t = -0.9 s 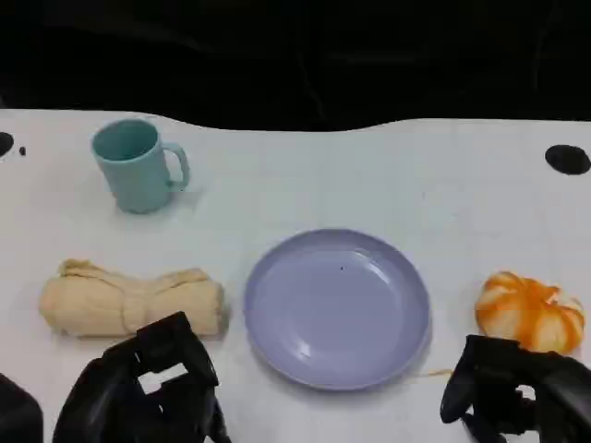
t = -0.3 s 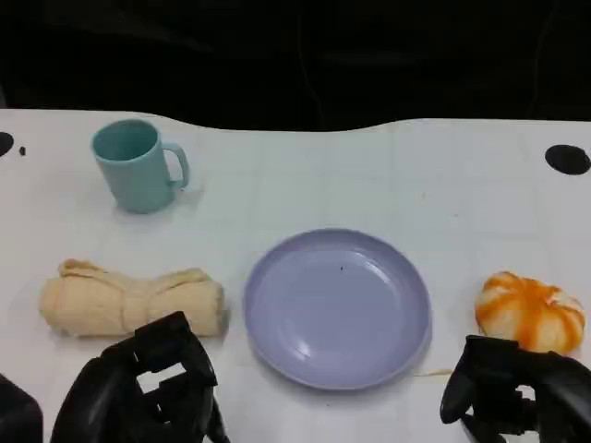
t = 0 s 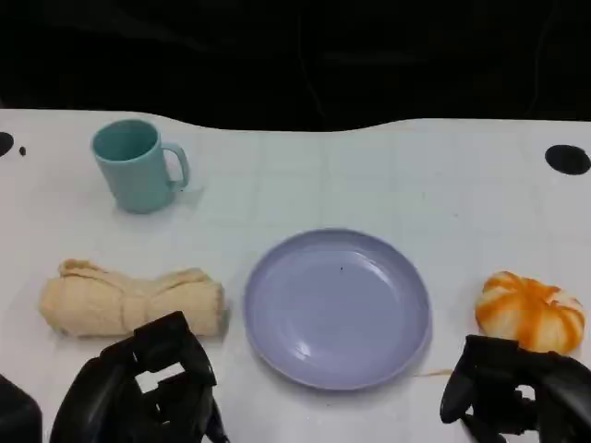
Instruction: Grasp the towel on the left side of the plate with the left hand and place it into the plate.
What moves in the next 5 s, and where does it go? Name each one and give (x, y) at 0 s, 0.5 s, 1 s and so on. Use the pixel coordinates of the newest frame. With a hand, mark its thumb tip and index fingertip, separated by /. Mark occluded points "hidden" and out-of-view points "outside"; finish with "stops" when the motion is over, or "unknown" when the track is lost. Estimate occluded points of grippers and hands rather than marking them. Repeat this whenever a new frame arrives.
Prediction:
rolled beige towel: (132, 302) (132, 302) (132, 302) (132, 302) (132, 302) (130, 299) (128, 295) (125, 291) (152, 257) (204, 205) (279, 233)
left robot hand: (201, 428)/(214, 386) (215, 387)/(212, 309) (205, 363)/(201, 272) (181, 350)/(182, 264) (157, 337)/(164, 255) (148, 329)/(155, 252) (149, 322)/(152, 254) (149, 316)/(149, 256) (176, 285)/(175, 226) (225, 238)/(227, 175) (291, 268)/(304, 207)
right robot hand: (464, 417)/(446, 420) (459, 419)/(440, 423) (456, 421)/(437, 425) (455, 422)/(435, 426) (453, 423)/(433, 428) (453, 424)/(432, 429) (453, 425)/(433, 430) (453, 425)/(433, 431) (453, 426)/(433, 434) (452, 428)/(432, 437) (452, 430)/(432, 439)

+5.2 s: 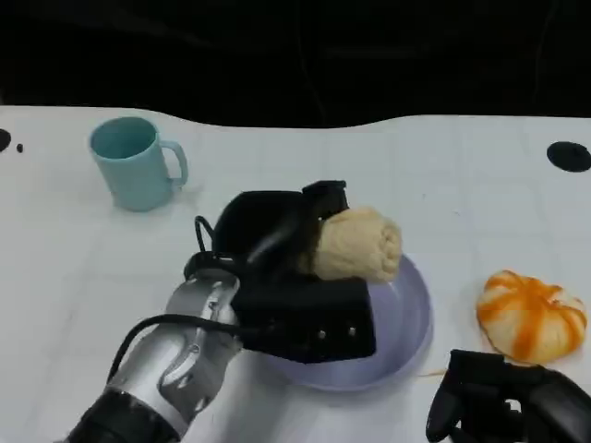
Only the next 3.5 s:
rolled beige towel: (309, 244) (330, 300) (337, 309) stops
left robot hand: (318, 281)/(334, 220) (322, 322)/(363, 240) (323, 311)/(370, 210) (305, 301)/(335, 204) (257, 317)/(280, 264) (205, 358)/(229, 350) (204, 413)/(219, 389) (209, 425)/(223, 397)
right robot hand: (452, 430)/(432, 439) (452, 430)/(432, 439) (452, 429)/(432, 437) (452, 428)/(432, 436) (452, 428)/(432, 435) (455, 426)/(436, 433) (463, 424)/(444, 428) (464, 422)/(445, 425)

